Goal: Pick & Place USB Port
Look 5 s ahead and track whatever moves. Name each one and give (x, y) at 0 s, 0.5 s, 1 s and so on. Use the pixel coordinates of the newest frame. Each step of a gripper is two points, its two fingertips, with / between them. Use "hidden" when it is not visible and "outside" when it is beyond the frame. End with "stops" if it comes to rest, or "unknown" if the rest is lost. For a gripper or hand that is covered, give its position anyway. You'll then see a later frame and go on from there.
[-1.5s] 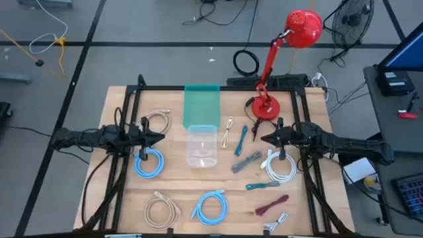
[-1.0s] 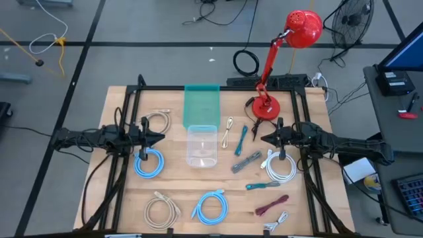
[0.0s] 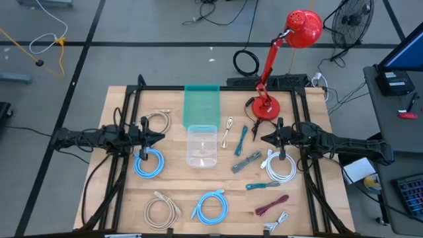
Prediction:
robot's left gripper: (165, 135)/(165, 136) (153, 124)/(153, 125) (141, 117)/(141, 118) (136, 114)/(136, 115) (143, 102)/(143, 103) (183, 97)/(183, 98) (182, 96)/(182, 97) (181, 98)/(182, 99) (181, 98)/(182, 99) stops
robot's right gripper: (261, 141)/(261, 141) (261, 141)/(261, 141) (263, 134)/(263, 134) (275, 124)/(275, 124) (284, 114)/(284, 114) (260, 110)/(263, 107) (239, 122)/(243, 114) (237, 139)/(237, 131) (243, 138)/(247, 131) (239, 139)/(242, 132) (237, 138)/(237, 130)

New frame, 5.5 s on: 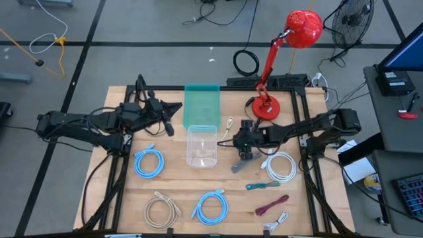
teal bundled USB cable: hidden hidden hidden hidden (241, 139) (237, 138) (227, 133) (215, 138) (213, 135) (204, 139) (204, 149)
robot's left gripper: (182, 103)/(183, 104) (183, 105)/(183, 106) (184, 109)/(184, 110) (184, 108)/(184, 109) (184, 108)/(184, 109) (184, 108)/(184, 109) stops
robot's right gripper: (236, 144)/(236, 135) (239, 140)/(245, 135) (242, 136)/(250, 134) (240, 140)/(247, 138) (240, 138)/(244, 136) (236, 141)/(237, 140) (228, 133)/(228, 133) (215, 139)/(215, 138) (214, 136)/(214, 135) (206, 139)/(206, 139) (207, 148)/(207, 147)

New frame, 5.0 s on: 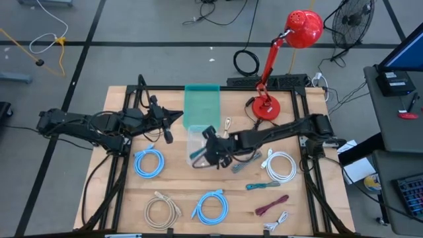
robot's right gripper: (207, 148)/(207, 147) (207, 150)/(207, 150) (211, 143)/(211, 143) (213, 150)/(213, 150) (210, 150)/(210, 150) (209, 150)/(208, 150) (209, 151)/(207, 150) (200, 144)/(200, 143) (205, 151)/(205, 150) stops

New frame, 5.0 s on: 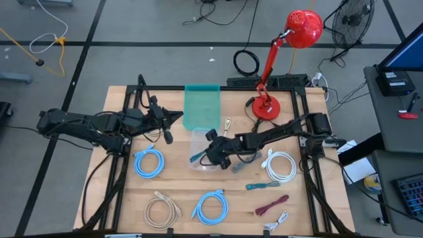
robot's left gripper: (183, 112)/(184, 113) (183, 112)/(184, 113) (183, 112)/(184, 113) (183, 112)/(184, 113) (183, 108)/(183, 109) (196, 126)/(196, 127) (199, 140)/(199, 140) (198, 145)/(198, 145) (198, 149)/(198, 149) (194, 150)/(194, 150) (194, 152)/(194, 152)
robot's right gripper: (206, 151)/(205, 150) (208, 149)/(206, 147) (204, 145)/(202, 140) (206, 151)/(206, 144) (229, 167)/(228, 160) (233, 158)/(234, 152) (237, 147)/(237, 147) stops

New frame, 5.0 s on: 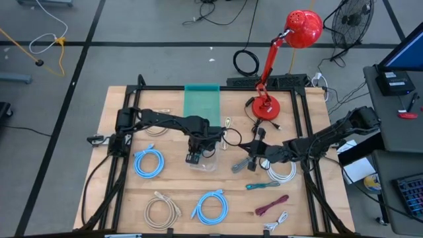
robot's left gripper: (194, 152)/(194, 152) (196, 156)/(196, 156) (204, 158)/(204, 158) (200, 154)/(200, 154) (200, 158)/(200, 158) (202, 161)/(202, 161) (200, 160)/(200, 160) (203, 162)/(203, 162) (205, 162)/(205, 162) (209, 162)/(209, 162) (206, 153)/(206, 153)

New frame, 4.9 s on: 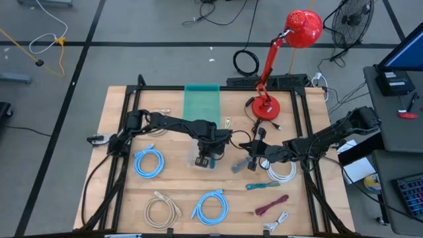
robot's left gripper: (207, 154)/(207, 154) (211, 151)/(211, 151) (208, 142)/(208, 142) (193, 134)/(193, 134) (172, 134)/(172, 134) (154, 114)/(154, 114) (151, 107)/(151, 107) (151, 107)/(151, 108) (155, 112)/(156, 113) (156, 113)/(157, 114) (159, 114)/(159, 114)
robot's right gripper: (239, 145)/(239, 145) (239, 145)/(239, 145) (239, 145)/(239, 145) (239, 145)/(239, 145) (239, 145)/(239, 145) (239, 145)/(239, 145) (239, 144)/(239, 144) (239, 144)/(239, 144) (254, 147)/(255, 145) (268, 166)/(266, 158) (268, 164)/(267, 156)

